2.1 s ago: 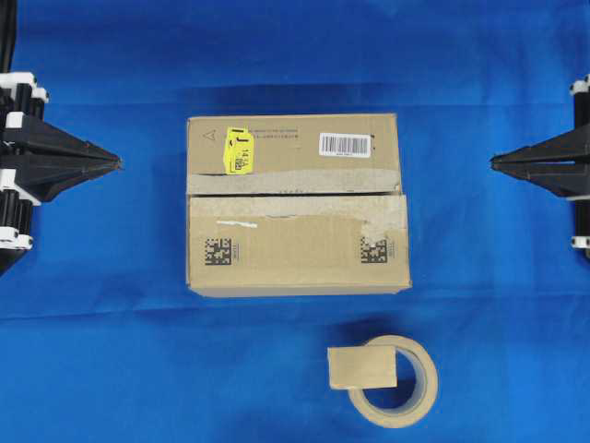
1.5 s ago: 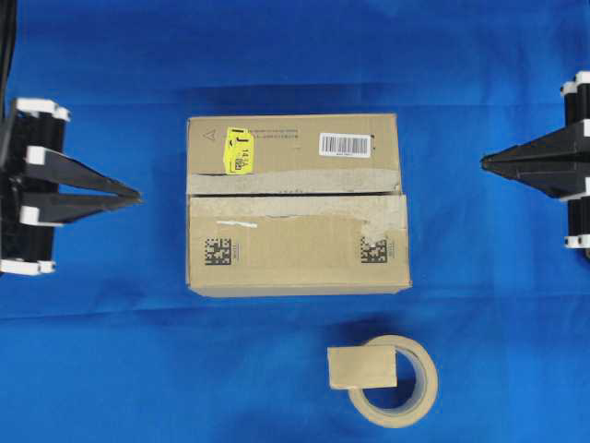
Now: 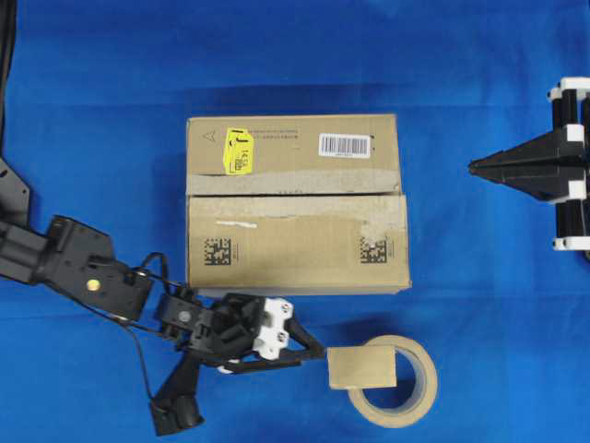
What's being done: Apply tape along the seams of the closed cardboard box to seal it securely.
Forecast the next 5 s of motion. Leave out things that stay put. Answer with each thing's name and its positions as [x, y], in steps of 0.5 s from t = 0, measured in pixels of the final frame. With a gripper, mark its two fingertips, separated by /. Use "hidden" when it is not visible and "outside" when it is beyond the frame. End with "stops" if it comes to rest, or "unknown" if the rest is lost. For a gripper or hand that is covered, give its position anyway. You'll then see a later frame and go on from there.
beige tape strip: [362, 367] [362, 367] [364, 367] [345, 355] [338, 271] [323, 205] [304, 196] [297, 196] stops
robot's left gripper: [323, 357]/[296, 367] [352, 372]/[324, 378] [337, 378]/[335, 378] [333, 377]/[331, 378] [329, 278]/[327, 279] [322, 210]/[320, 211] [291, 211]/[289, 212] [267, 212]/[265, 213] [268, 207]/[265, 208] stops
robot's right gripper: [478, 179]/[476, 158] [470, 182]/[469, 162] [470, 184]/[468, 164] [470, 184]/[468, 164] [471, 185]/[469, 164] [470, 185]/[469, 165] [469, 186]/[467, 166] [460, 189]/[459, 169] [449, 190]/[448, 171] [386, 192]/[385, 172] [310, 209]/[312, 150]

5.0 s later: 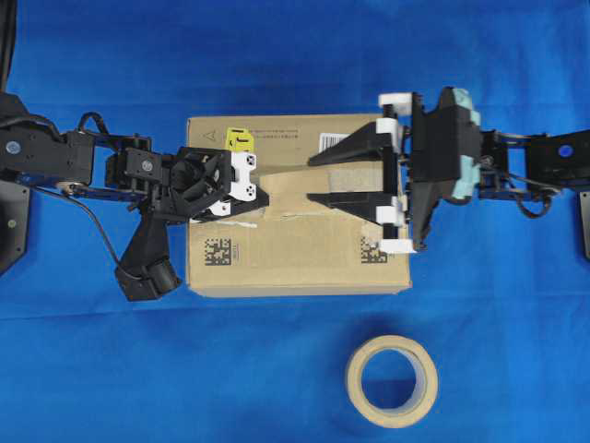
robot's left gripper: [268, 205]/[265, 206] [268, 205]/[265, 206] [269, 207]/[266, 207] [272, 207]/[269, 208] [272, 206]/[267, 208] [293, 201]/[258, 211] [291, 201]/[255, 211] [289, 187]/[257, 204] [290, 164]/[282, 192] [299, 181]/[299, 185] [287, 178]/[287, 181]
robot's right gripper: [310, 209]/[312, 150] [291, 213]/[295, 160] [291, 215]/[295, 164] [294, 216]/[298, 165] [299, 218]/[303, 168] [302, 219]/[306, 169] [307, 220]/[311, 170] [318, 218]/[322, 168] [320, 191]/[321, 161] [294, 177]/[296, 160] [289, 183]/[290, 167]

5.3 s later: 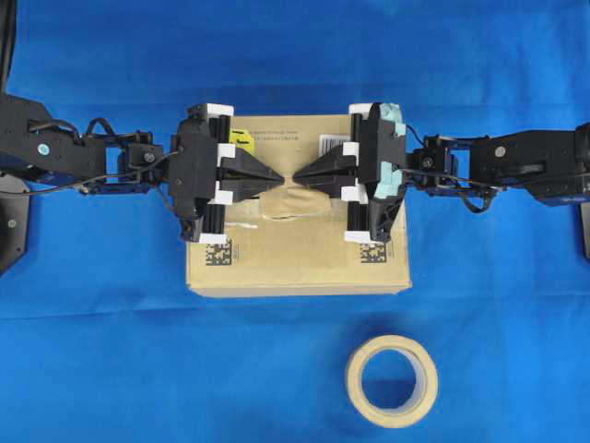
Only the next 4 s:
robot's left gripper: [276, 179]/[276, 183] [260, 180]/[260, 183] [279, 183]/[278, 187] [294, 214]/[293, 217] [272, 217]/[271, 221] [255, 215]/[254, 218] [256, 195]/[256, 199] [172, 187]/[171, 192] [118, 195]/[118, 199]
robot's right gripper: [298, 191]/[299, 175] [329, 196]/[330, 180] [326, 181]/[327, 164] [290, 201]/[291, 185] [310, 214]/[311, 199] [340, 220]/[341, 204] [364, 203]/[364, 184] [450, 199]/[449, 180] [485, 209]/[483, 192]

